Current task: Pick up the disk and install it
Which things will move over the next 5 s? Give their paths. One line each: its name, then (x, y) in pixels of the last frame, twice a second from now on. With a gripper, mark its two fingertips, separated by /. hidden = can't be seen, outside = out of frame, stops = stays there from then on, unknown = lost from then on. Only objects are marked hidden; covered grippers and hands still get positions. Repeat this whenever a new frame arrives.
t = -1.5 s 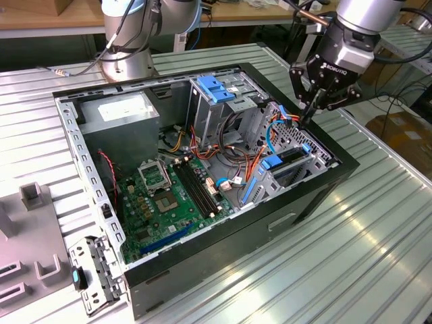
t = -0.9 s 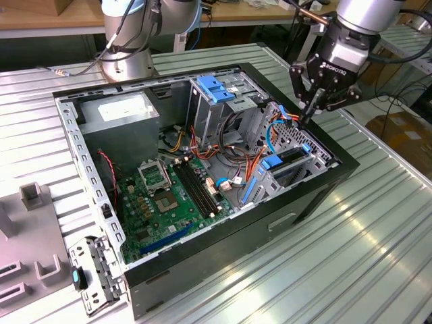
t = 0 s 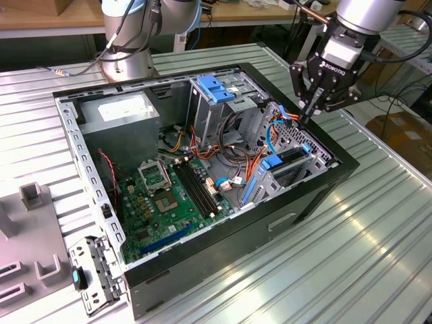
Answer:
gripper: (303, 116)/(306, 118) (303, 116)/(306, 118) (303, 116)/(306, 118) (303, 116)/(306, 118) (302, 118)/(305, 120) (300, 120)/(303, 122) (300, 120)/(303, 122) (299, 121)/(302, 123) stops

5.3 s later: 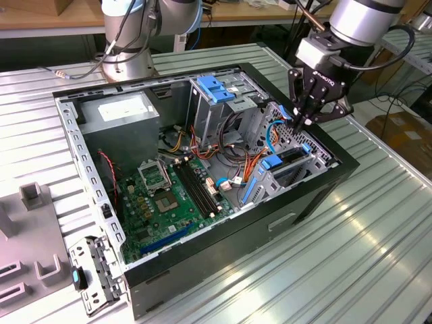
multicolored SATA power cable: (281, 126) (282, 128) (282, 130) (283, 132) (283, 134) stops
gripper: (298, 125)/(301, 127) (296, 127)/(299, 129) (299, 131)/(302, 134) (300, 136)/(303, 138) (300, 138)/(303, 141) (299, 141)/(301, 144) stops

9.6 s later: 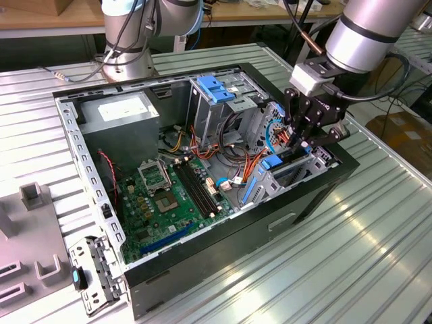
gripper: (294, 144)/(296, 147) (296, 137)/(301, 143) (299, 140)/(299, 140) (299, 140)/(299, 140) (299, 140)/(299, 140) (298, 140)/(299, 140) (297, 140)/(297, 140) (297, 139)/(297, 139) (299, 136)/(299, 136) stops

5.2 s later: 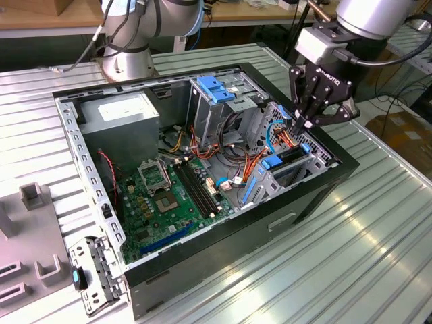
gripper: (299, 130)/(300, 130) (299, 126)/(299, 126) (295, 121)/(295, 121) (290, 116)/(291, 117) (291, 116)/(291, 116) (291, 116)/(291, 116) (291, 117)/(295, 119) (292, 117)/(295, 119) (288, 116)/(291, 118) stops

